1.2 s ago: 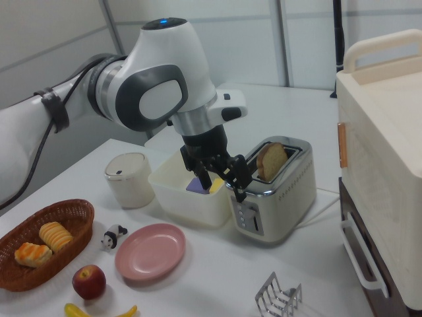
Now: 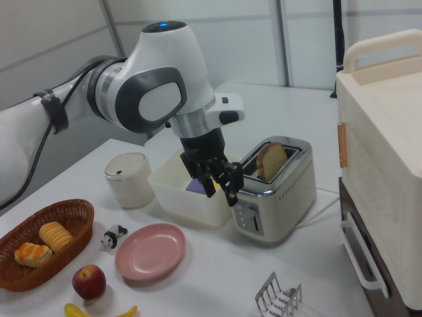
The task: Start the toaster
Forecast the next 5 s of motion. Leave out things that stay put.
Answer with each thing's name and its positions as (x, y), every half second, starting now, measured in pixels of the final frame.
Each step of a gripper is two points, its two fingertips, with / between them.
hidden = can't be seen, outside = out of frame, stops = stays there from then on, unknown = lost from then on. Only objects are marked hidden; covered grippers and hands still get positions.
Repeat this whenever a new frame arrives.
toaster lever: (249, 213) (249, 213) (249, 213) (249, 214) (249, 215) (249, 219) (249, 223) (251, 229) (252, 230) (252, 223) (252, 215)
slice of bread: (272, 164) (272, 164) (272, 164) (272, 164) (272, 165) (273, 169) (273, 173) (274, 178) (275, 178) (275, 172) (274, 166)
gripper: (235, 203)/(213, 195) (225, 201)/(224, 201) (229, 205)/(229, 205) (242, 204)/(242, 204) (251, 217)/(251, 217) (251, 217)/(251, 217) (249, 221)/(249, 221) (250, 226)/(250, 226) (252, 231)/(252, 231) (252, 230)/(252, 230) (255, 212)/(252, 210)

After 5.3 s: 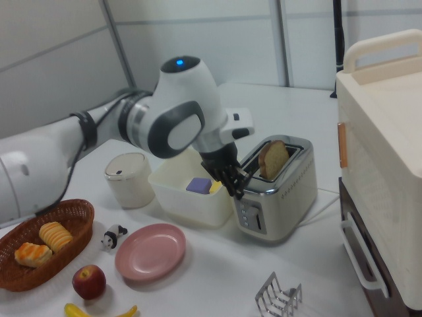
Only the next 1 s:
gripper: (242, 197)/(236, 195) (233, 193)/(211, 185) (231, 200)/(201, 189)

